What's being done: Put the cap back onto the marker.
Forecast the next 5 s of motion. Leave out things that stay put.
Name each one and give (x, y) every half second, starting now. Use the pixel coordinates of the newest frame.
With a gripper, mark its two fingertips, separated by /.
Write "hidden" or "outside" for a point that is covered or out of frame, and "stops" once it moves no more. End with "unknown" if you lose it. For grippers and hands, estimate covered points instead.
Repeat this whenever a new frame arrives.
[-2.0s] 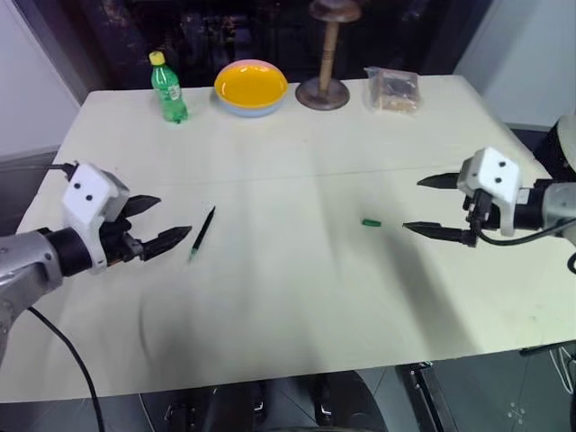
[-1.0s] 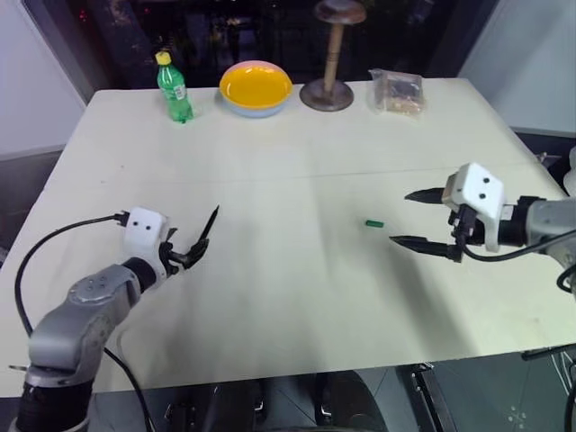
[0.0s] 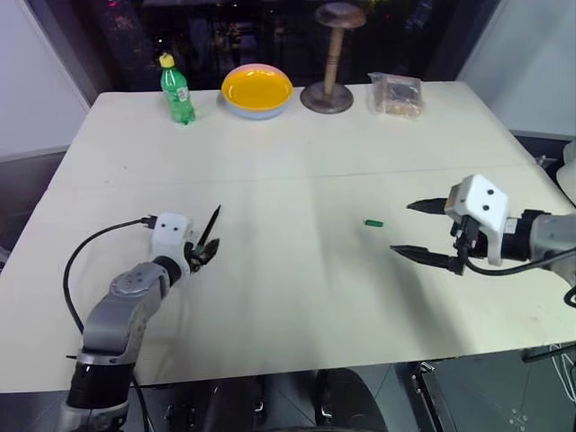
black marker: (204, 233) (207, 233) (219, 223) (225, 208) (222, 206) (223, 208) (238, 218) (255, 222) (259, 219) (262, 219) (264, 219)
green marker cap: (373, 223) (373, 223) (373, 223) (373, 223) (372, 223) (373, 222) (366, 217) (348, 208) (335, 212) (327, 211) (322, 211)
left gripper: (193, 231)/(220, 239) (204, 234)/(210, 236) (217, 222)/(222, 227) (221, 208)/(226, 213) (219, 206)/(223, 211) (219, 207)/(224, 213) (234, 216)/(237, 222) (251, 219)/(252, 227) (254, 217)/(256, 224) stops
right gripper: (406, 207)/(390, 247) (408, 206)/(392, 247) (401, 196)/(381, 230) (385, 199)/(367, 227) (374, 210)/(361, 229) (370, 217)/(365, 224) (360, 213)/(357, 218) (341, 205)/(339, 211) (329, 208)/(327, 214) (320, 207)/(319, 214) (315, 207)/(314, 214)

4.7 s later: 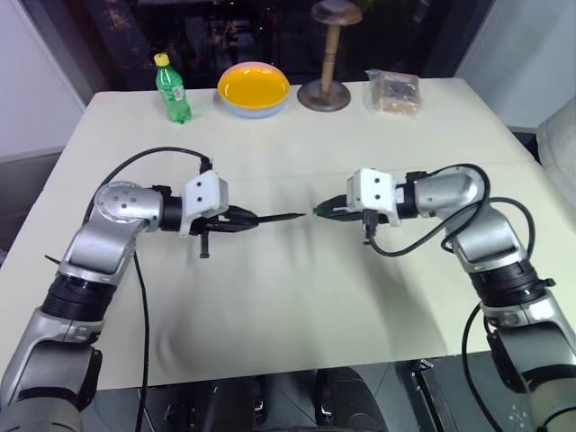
green marker cap: (323, 211) (321, 211) (318, 211) (319, 212) (323, 214) (321, 215) (319, 216) (316, 218) (311, 218) stops
right gripper: (317, 207)/(316, 214) (314, 207)/(313, 214) (312, 207)/(311, 214) (313, 208)/(312, 216) (316, 211)/(316, 218) (314, 212)/(314, 219) (312, 212)/(312, 220) (309, 213)/(309, 222) (304, 214)/(304, 222) stops

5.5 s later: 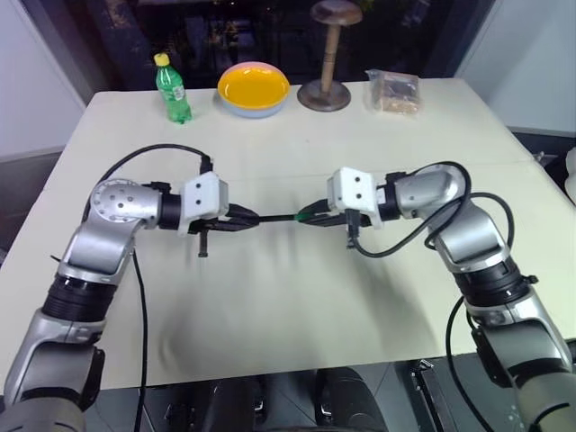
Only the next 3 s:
black marker: (265, 219) (259, 226) (251, 236) (215, 231) (181, 248) (173, 263) (172, 265)
green marker cap: (304, 217) (297, 222) (287, 230) (241, 208) (192, 217) (179, 236) (180, 238)
left gripper: (258, 216)/(259, 223) (252, 224)/(254, 231) (244, 234)/(246, 240) (212, 232)/(216, 236) (179, 251)/(185, 253) (170, 269)/(177, 270) (162, 271)/(188, 273)
right gripper: (298, 212)/(298, 221) (295, 207)/(298, 231) (292, 200)/(298, 242) (304, 193)/(305, 241) (310, 197)/(307, 245) (327, 190)/(323, 240) (338, 183)/(335, 235)

